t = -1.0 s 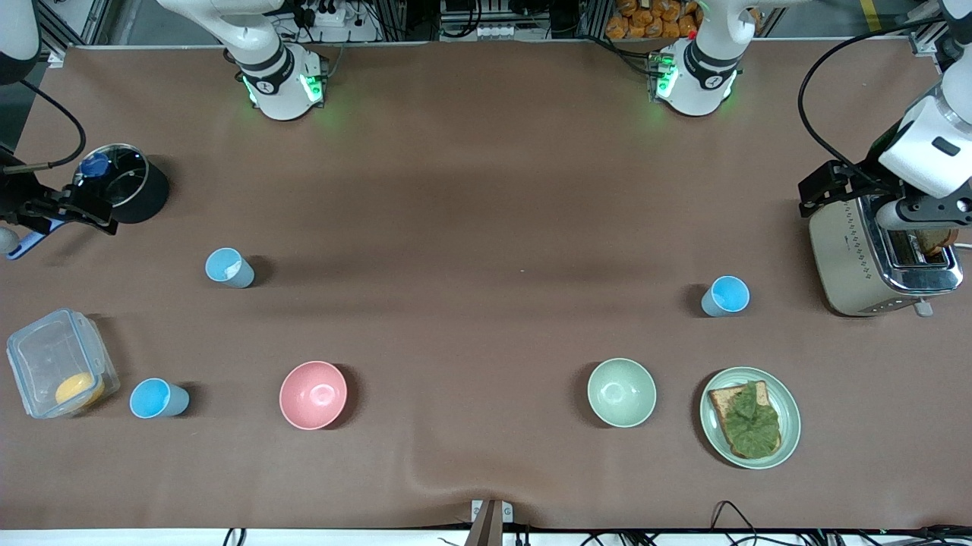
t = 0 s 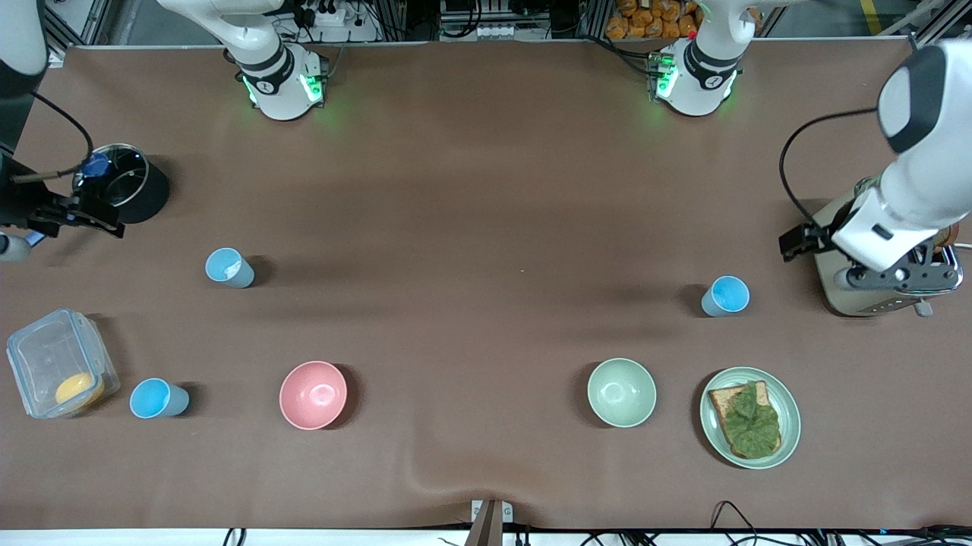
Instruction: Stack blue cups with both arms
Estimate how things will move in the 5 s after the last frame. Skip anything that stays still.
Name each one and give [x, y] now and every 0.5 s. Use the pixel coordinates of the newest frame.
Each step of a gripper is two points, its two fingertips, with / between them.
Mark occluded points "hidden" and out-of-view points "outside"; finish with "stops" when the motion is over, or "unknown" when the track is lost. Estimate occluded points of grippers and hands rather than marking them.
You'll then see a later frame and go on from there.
pale blue cup: [229, 268] [229, 268] [229, 268] [232, 268] [245, 270] [263, 271] [341, 259] [416, 262] [443, 265] stops
bright blue cup: [724, 296] [724, 296] [724, 296] [724, 296] [724, 302] [723, 310] [696, 308] [670, 302] [641, 294] [609, 282] [554, 260]
robot's left gripper: [787, 258]/[845, 257] [758, 288]/[806, 288] [738, 300]/[780, 300] [732, 299]/[758, 299] [737, 307]/[738, 307] [744, 318]/[746, 318] [719, 314]/[721, 314] [687, 305]/[688, 306] [659, 297]/[660, 297] [625, 284]/[627, 283] [572, 258]/[573, 258]
robot's right gripper: [61, 232]/[121, 232] [164, 269]/[212, 266] [196, 280]/[238, 278] [217, 268]/[252, 266] [236, 267]/[240, 267] [259, 268]/[260, 268] [351, 255]/[351, 256] [434, 260]/[435, 260] [457, 264]/[459, 265] [405, 263]/[436, 276] [265, 264]/[311, 271]

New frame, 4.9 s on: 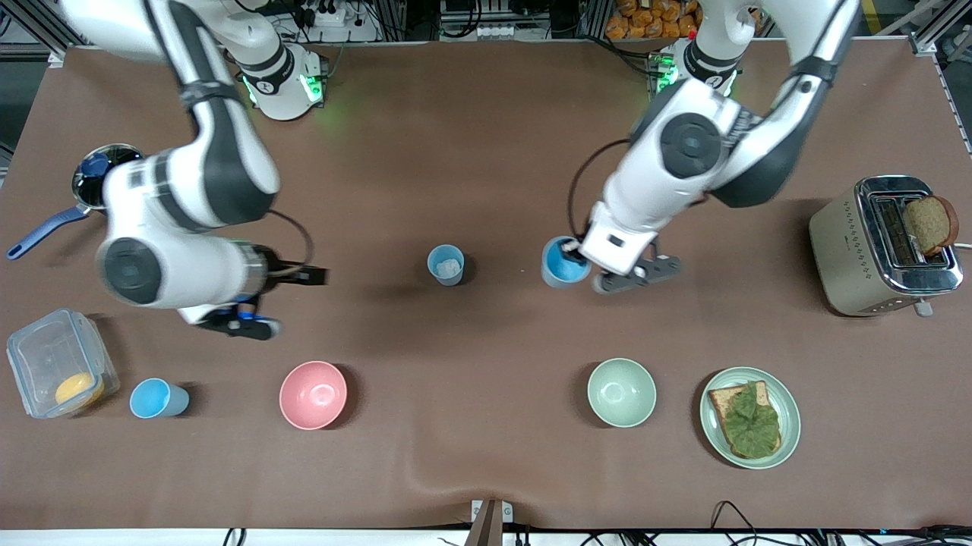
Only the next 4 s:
bright blue cup: [563, 262] [491, 248] [442, 256] stops
robot's left gripper: [581, 262]/[582, 262] [504, 247]/[505, 247] [459, 255]/[461, 255] [451, 255]/[453, 254] [460, 254]/[462, 254] [454, 260]/[469, 256] [556, 250]/[608, 237] [712, 237]/[776, 231] [774, 226]/[841, 226]
robot's right gripper: [278, 264]/[324, 272] [174, 263]/[223, 269] [74, 207]/[125, 216] [63, 197]/[120, 203] stops

